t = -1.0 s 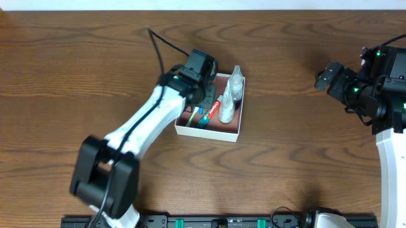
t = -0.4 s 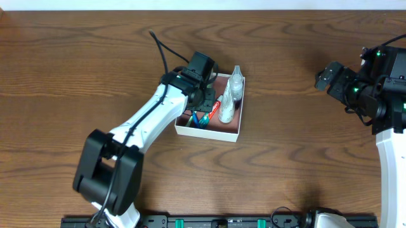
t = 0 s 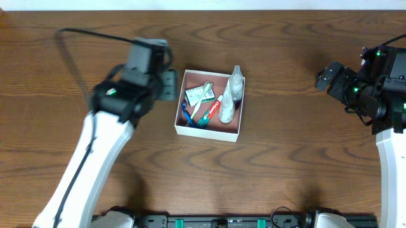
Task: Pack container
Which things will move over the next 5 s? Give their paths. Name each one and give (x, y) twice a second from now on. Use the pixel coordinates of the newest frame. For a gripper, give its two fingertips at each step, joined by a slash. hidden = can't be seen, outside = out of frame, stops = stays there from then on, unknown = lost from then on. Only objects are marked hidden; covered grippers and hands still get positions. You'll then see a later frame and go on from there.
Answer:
robot's left gripper: (163, 70)/(184, 72) (121, 73)/(161, 77) (85, 82)/(129, 79) (89, 130)/(126, 124) (109, 148)/(142, 144) stops
robot's right gripper: (318, 74)/(346, 91) (318, 74)/(347, 91) (318, 74)/(347, 91) (318, 74)/(347, 91) (318, 74)/(347, 91) (318, 74)/(347, 91) (318, 74)/(347, 91) (331, 81)/(368, 90) (321, 139)/(361, 141) (303, 142)/(338, 142) (299, 142)/(333, 141)

